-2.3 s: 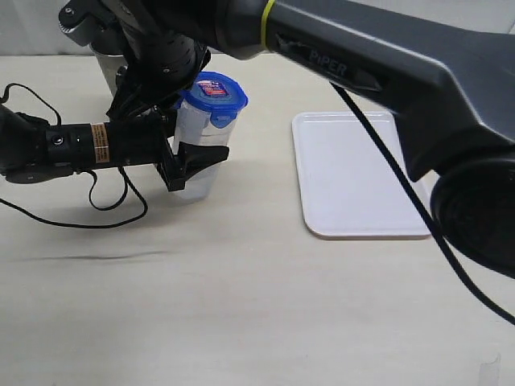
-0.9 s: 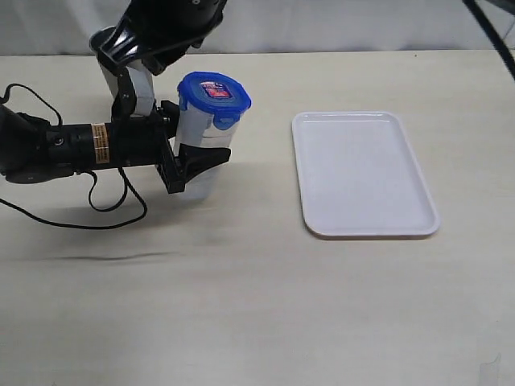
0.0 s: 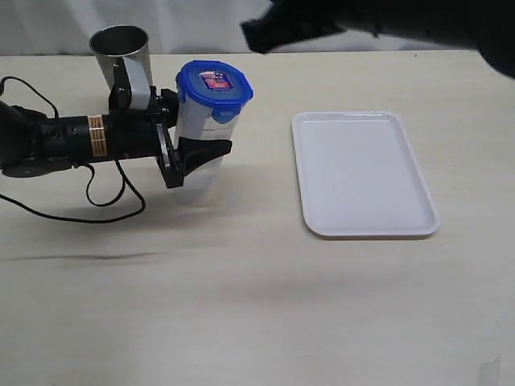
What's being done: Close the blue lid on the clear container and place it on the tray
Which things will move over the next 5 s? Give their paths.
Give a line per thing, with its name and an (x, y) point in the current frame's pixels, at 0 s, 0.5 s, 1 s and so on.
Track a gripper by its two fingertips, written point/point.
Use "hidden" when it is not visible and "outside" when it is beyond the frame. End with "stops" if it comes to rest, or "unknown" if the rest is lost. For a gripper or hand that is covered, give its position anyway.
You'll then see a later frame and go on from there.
clear plastic container: (204, 137) (203, 125) (202, 115) (201, 112) (201, 112) (201, 112) (201, 112) (202, 113) stops
blue lid: (214, 84) (212, 71) (211, 60) (209, 56) (209, 56) (209, 56) (209, 56) (211, 58) stops
robot's left gripper: (217, 109)/(232, 144) (217, 88)/(232, 126) (216, 86)/(232, 123) (215, 84)/(232, 121) (215, 84)/(232, 121) (215, 84)/(232, 121) (215, 84)/(232, 121) (215, 84)/(232, 121) (215, 85)/(232, 122) stops
robot's right gripper: outside (261, 84)/(264, 82) (236, 71)/(240, 69) outside outside outside outside outside outside outside outside

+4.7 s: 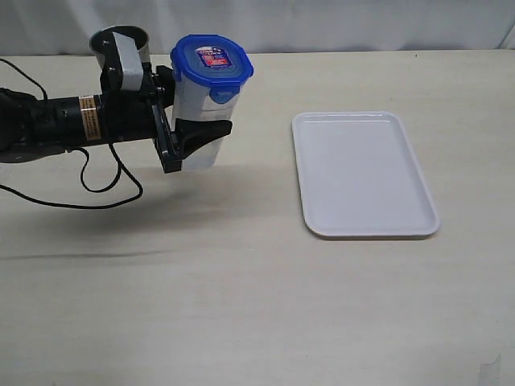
clear plastic container: (203, 117) (203, 117) (223, 115) (244, 113) (265, 112) (304, 105) (353, 92) (374, 89) (373, 108) (387, 122) (383, 123)
blue lid: (212, 62) (212, 62) (242, 91) (272, 119) (303, 148) (342, 151) (399, 98) (411, 51) (386, 51) (399, 69) (396, 71)
robot's left gripper: (217, 88)/(232, 126) (217, 88)/(232, 126) (233, 69)/(250, 108) (299, 76)/(296, 126) (292, 104)/(264, 141) (336, 98)/(300, 132) (383, 108)/(356, 155) (380, 41)/(413, 80) (370, 83)/(403, 108) (403, 117)/(433, 147) (392, 100)/(425, 128)

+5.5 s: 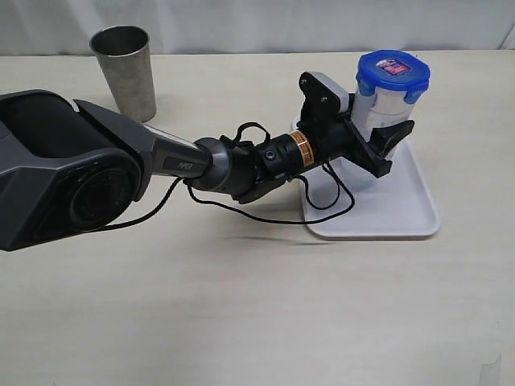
clear plastic container: (380, 123) (378, 126) (373, 133) (373, 133) (373, 133) (373, 132) (367, 129) (363, 128) stops
blue lid: (393, 72) (391, 77) (388, 90) (388, 90) (388, 89) (387, 89) (380, 86) (376, 84) stops
robot's left gripper: (380, 96)/(414, 122) (380, 96)/(414, 122) (370, 100)/(413, 131) (371, 100)/(414, 132) (368, 104)/(408, 138) (362, 110)/(401, 145) (354, 107)/(389, 143) (344, 118)/(376, 156) (333, 136)/(356, 177) (308, 129)/(325, 160) (241, 82)/(241, 82)

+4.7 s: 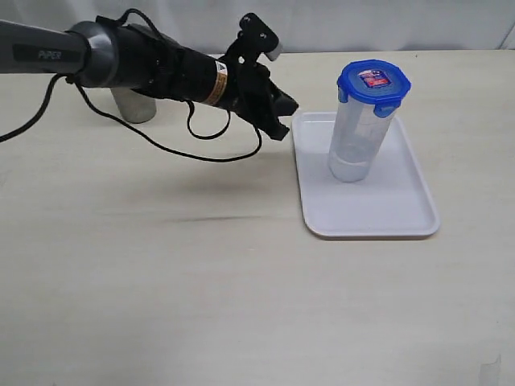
robot's left gripper: (300, 110)/(300, 111) (207, 58)/(207, 58) outside outside outside outside outside outside outside outside outside

